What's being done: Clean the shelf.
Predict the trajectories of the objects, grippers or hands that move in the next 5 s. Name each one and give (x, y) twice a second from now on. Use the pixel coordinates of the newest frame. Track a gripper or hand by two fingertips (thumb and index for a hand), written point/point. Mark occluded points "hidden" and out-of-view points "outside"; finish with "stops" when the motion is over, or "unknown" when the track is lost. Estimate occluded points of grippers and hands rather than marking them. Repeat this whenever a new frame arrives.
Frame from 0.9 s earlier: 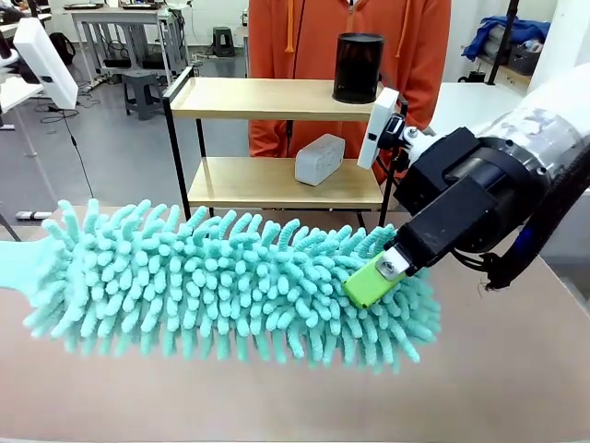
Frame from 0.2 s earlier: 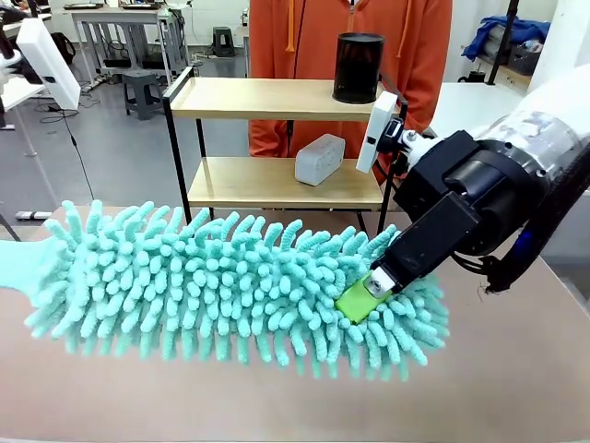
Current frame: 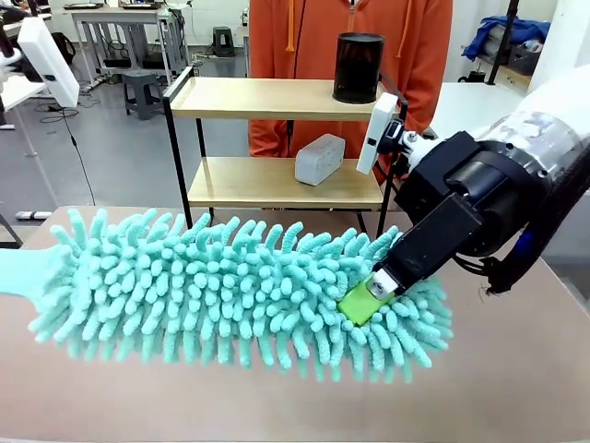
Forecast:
turquoise microfiber duster: (219, 290) (279, 241) (415, 126) (474, 142) (534, 159) (570, 168) (570, 167) (571, 167) (554, 125) (525, 56) (379, 24)
human hand: outside outside (387, 205)/(391, 213) (388, 205)/(392, 213) (389, 205)/(393, 213) (411, 196)/(415, 204) (465, 173)/(469, 182) (519, 150)/(522, 159) (513, 126)/(517, 136) (466, 102)/(471, 111) (382, 67)/(376, 74)
robot's left gripper: outside outside outside outside/(6, 131) outside stops
robot's right gripper: (340, 323)/(343, 317) (376, 278)/(380, 271) (510, 185)/(521, 176) outside outside outside outside outside outside outside (490, 223)/(495, 170)

